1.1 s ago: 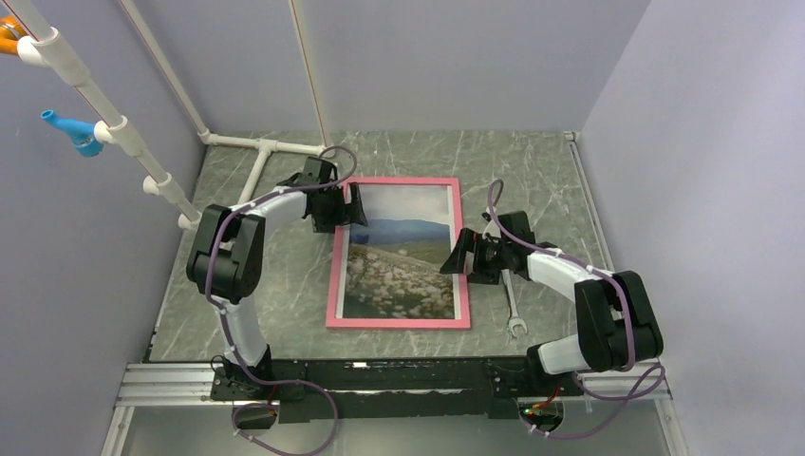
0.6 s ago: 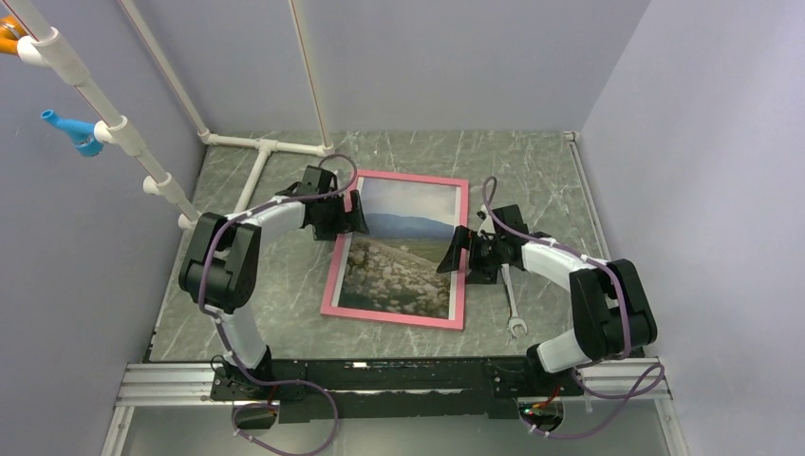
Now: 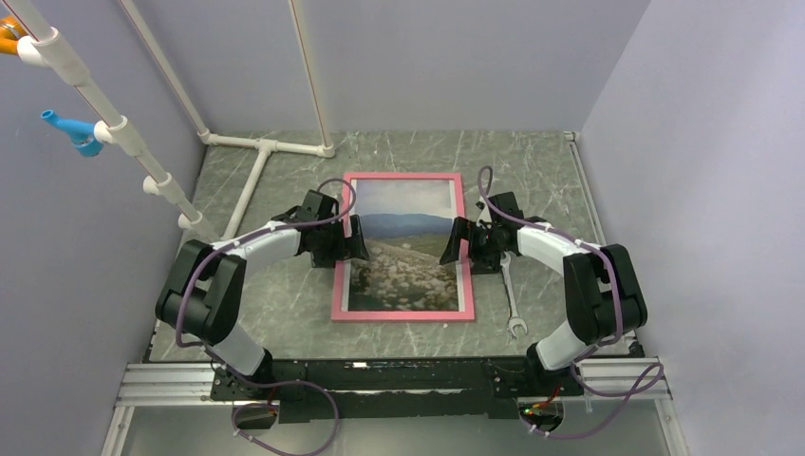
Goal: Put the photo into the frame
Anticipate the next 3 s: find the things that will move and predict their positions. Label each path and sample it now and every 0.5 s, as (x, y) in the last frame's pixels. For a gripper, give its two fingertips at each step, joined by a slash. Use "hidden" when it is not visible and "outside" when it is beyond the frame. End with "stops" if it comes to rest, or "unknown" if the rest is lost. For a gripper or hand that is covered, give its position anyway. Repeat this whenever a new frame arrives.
robot's left gripper: (339, 265)/(369, 258) (339, 269)/(370, 261) (304, 234)/(334, 228) (261, 239)/(297, 235) (244, 249)/(281, 245) (244, 237)/(280, 235) (237, 223)/(274, 218)
robot's right gripper: (440, 262)/(468, 271) (444, 253)/(473, 261) (480, 224)/(511, 228) (505, 237)/(540, 242) (511, 232)/(547, 236) (512, 218)/(546, 222) (512, 218)/(547, 223)

